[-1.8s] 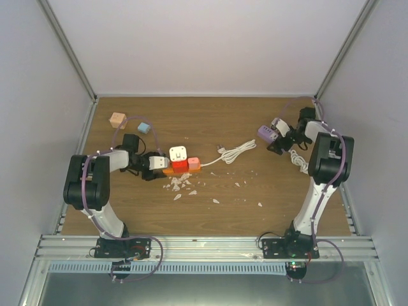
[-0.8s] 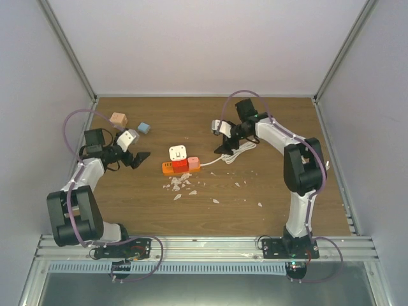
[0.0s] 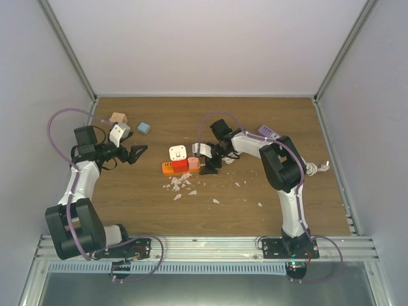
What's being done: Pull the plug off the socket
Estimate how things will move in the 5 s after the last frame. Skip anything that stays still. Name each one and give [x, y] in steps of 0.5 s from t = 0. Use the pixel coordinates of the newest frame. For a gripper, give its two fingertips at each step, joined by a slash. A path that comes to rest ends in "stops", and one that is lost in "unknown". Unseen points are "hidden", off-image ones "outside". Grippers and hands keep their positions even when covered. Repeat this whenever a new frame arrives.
orange power strip: [181, 168] [183, 170] [187, 176] [195, 186] [196, 191] stops
white square plug adapter: [178, 153] [180, 156] [184, 162] [192, 171] [194, 179] stops
red cube plug adapter: [180, 163] [181, 167] [185, 173] [194, 183] [195, 188] stops
small pink plug: [194, 163] [195, 167] [199, 172] [208, 183] [210, 189] stops
robot's left gripper: [132, 133]/[146, 147] [129, 132]/[144, 144] [132, 132]/[148, 146] [160, 144]/[170, 162] [180, 159]/[185, 178] [187, 166]/[190, 181] [192, 171]/[193, 185] [192, 169]/[193, 186] [191, 172]/[194, 188] [193, 175]/[193, 186] [192, 179]/[192, 188]
robot's right gripper: [200, 174]/[199, 157] [196, 173]/[195, 162] [202, 181]/[201, 171] [212, 193]/[211, 183] [212, 198]/[211, 186] [209, 198]/[207, 176] [202, 198]/[199, 176] [200, 199]/[197, 178] [199, 198]/[196, 179] stops

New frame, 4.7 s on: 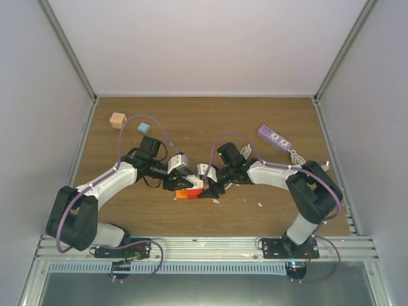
robot's left gripper: [193, 176]/[193, 186] [192, 179]/[192, 188] [194, 179]/[194, 189] [195, 180]/[196, 189] [196, 184]/[196, 189] stops

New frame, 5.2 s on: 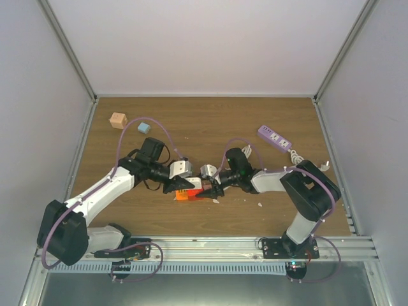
white square plug adapter: [193, 183] [191, 175] [191, 171] [191, 170] [191, 168] [191, 168] [192, 166] [192, 165] [193, 162] stops
robot's left gripper: [194, 182]/[194, 186] [192, 176]/[192, 179] [191, 170]/[191, 174] [192, 170]/[191, 173] [192, 168]/[192, 172] [188, 162]/[188, 170] [186, 164]/[186, 167] [186, 164]/[186, 167] [187, 161]/[186, 164] stops
robot's right gripper: [196, 195]/[194, 181] [196, 193]/[194, 173] [201, 182]/[199, 167] [199, 175]/[198, 165] [197, 173]/[196, 170] [198, 172]/[197, 169] [199, 170]/[198, 167] [200, 172]/[199, 164] [201, 171]/[202, 154] [199, 166]/[201, 145] [196, 172]/[196, 149]

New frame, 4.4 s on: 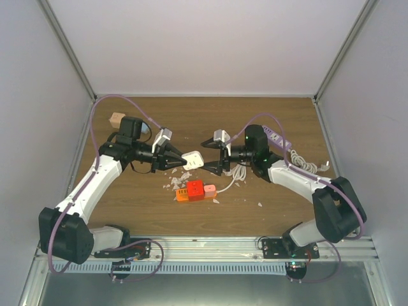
white square plug adapter: [193, 161] [193, 161] [193, 161] [194, 161] [195, 161] [197, 161] [199, 161] [199, 162] [183, 152] hidden hidden
robot's left gripper: [186, 159]/[186, 162] [187, 158]/[186, 161] [187, 159]/[187, 162] [188, 160]/[188, 163] [190, 161]/[190, 164] [193, 162]/[193, 166] [195, 163]/[195, 166] [196, 161]/[196, 165] [183, 153]/[184, 156] [149, 139]/[152, 141] [126, 136]/[129, 139]
robot's right gripper: [199, 166]/[201, 145] [197, 171]/[196, 147] [195, 172]/[195, 149] [194, 169]/[196, 149] [195, 168]/[197, 149] [197, 168]/[199, 150] [199, 167]/[201, 149] [199, 161]/[201, 141] [204, 156]/[208, 131] [210, 158]/[216, 133] [211, 157]/[218, 133]

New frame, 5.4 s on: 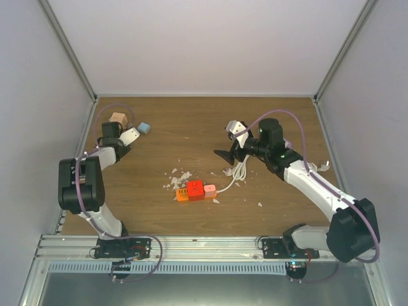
red cube plug adapter: [195, 191] [195, 191] [195, 191] [195, 191] [195, 191] [195, 191] [195, 191] [193, 193] [189, 195] stops
small pink plug: [210, 190] [210, 190] [210, 190] [210, 190] [210, 190] [210, 190] [210, 190] [207, 191] [204, 195] stops
robot's left gripper: [118, 140]/[120, 142] [114, 139]/[118, 144] [115, 139]/[127, 152] [128, 127]/[143, 144] [176, 156]/[179, 178] [189, 181]/[190, 204] [195, 182]/[196, 202] [191, 183]/[193, 198] [189, 187]/[190, 202] stops
robot's right gripper: [215, 151]/[226, 129] [215, 151]/[225, 129] [214, 155]/[223, 133] [214, 165]/[218, 142] [218, 188]/[216, 164] [213, 193]/[210, 174] [210, 195]/[207, 177] [206, 196]/[204, 178] [202, 201]/[199, 187] [200, 200]/[199, 194] [200, 199]/[199, 193]

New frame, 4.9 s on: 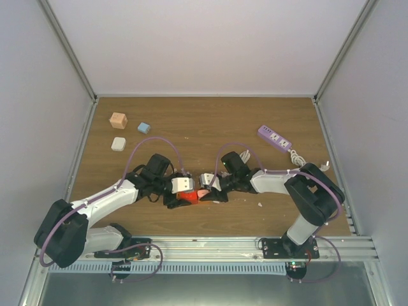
orange power strip: [190, 198] [188, 198] [187, 197] [184, 197] stops
red cube plug adapter: [189, 196] [187, 194] [185, 193] [183, 191] [183, 192] [182, 188] [183, 185] [181, 180] [178, 174] [159, 153] [144, 131]
robot's left gripper: [190, 187]/[191, 204] [188, 187]/[189, 200] [187, 186]/[188, 200] [184, 184]/[186, 197] [184, 186]/[186, 200] [182, 182]/[184, 195] [185, 177]/[186, 190] [180, 172]/[182, 186] [179, 169]/[181, 182] [158, 144]/[164, 157] [135, 126]/[140, 139]
robot's right gripper: [200, 199]/[199, 193] [198, 199]/[197, 193] [197, 198]/[196, 192] [195, 197]/[194, 191] [194, 197]/[193, 191] [193, 197]/[192, 191] [192, 197]/[191, 191] [195, 202]/[193, 188] [194, 200]/[192, 179] [195, 195]/[194, 173] [196, 195]/[194, 172]

